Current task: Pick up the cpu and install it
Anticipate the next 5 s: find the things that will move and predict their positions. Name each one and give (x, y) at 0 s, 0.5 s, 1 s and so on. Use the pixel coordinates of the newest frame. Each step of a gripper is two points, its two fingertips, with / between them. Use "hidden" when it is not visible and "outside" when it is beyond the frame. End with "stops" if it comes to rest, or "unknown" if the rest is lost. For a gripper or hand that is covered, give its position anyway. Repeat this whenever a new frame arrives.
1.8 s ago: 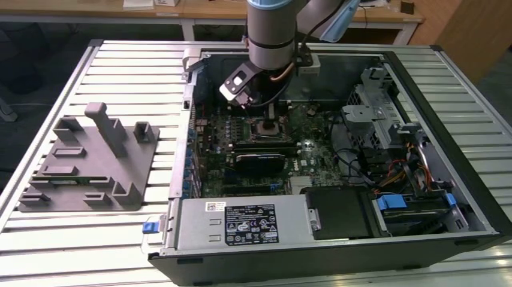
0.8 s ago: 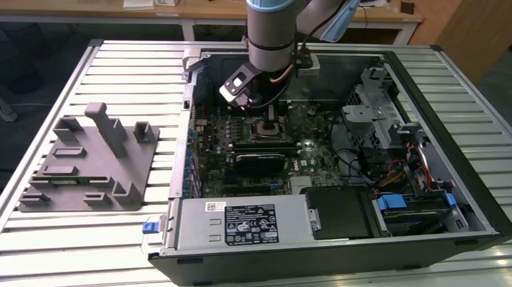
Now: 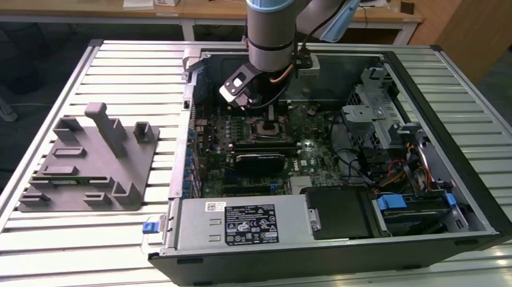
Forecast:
gripper: (268, 127)/(268, 127) (268, 127)/(268, 127) (268, 126)/(268, 126) (268, 124)/(268, 124) (269, 120)/(269, 120) (269, 115)/(269, 115) (270, 111)/(270, 111) stops

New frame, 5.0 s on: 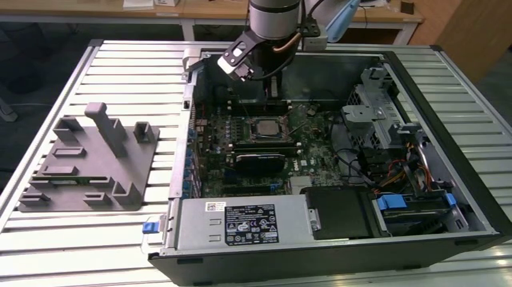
gripper: (270, 109)/(270, 109) (270, 106)/(270, 106) (271, 103)/(271, 103) (271, 100)/(271, 100) (271, 100)/(271, 99) (274, 100)/(274, 99) (278, 99)/(278, 99) (282, 99)/(282, 99) (284, 99)/(284, 99) (287, 99)/(287, 99) (289, 99)/(289, 99)

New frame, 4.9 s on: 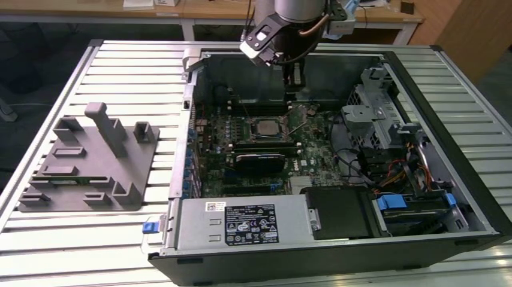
gripper: (289, 99)/(289, 99) (292, 99)/(292, 99) (296, 99)/(296, 99) (299, 99)/(299, 99) (304, 99)/(304, 99) (308, 99)/(308, 99) (311, 100)/(311, 100) (312, 103)/(312, 103) (314, 106)/(314, 106) (314, 109)/(314, 108) (314, 111)/(314, 111)

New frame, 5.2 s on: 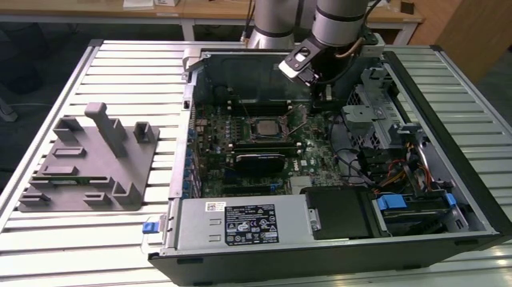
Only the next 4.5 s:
metal CPU socket retention plate: (295, 120) (295, 120) (295, 120) (293, 119) (292, 118) (290, 117) (288, 117) (286, 116) (284, 117) (281, 117)
gripper: (313, 112)/(313, 112) (312, 113)/(312, 113) (310, 114)/(310, 114) (307, 114)/(307, 114) (304, 115)/(304, 114) (301, 115)/(301, 115) (297, 115)/(297, 115) (293, 116)/(293, 116) (289, 116)/(289, 116) (285, 117)/(285, 117)

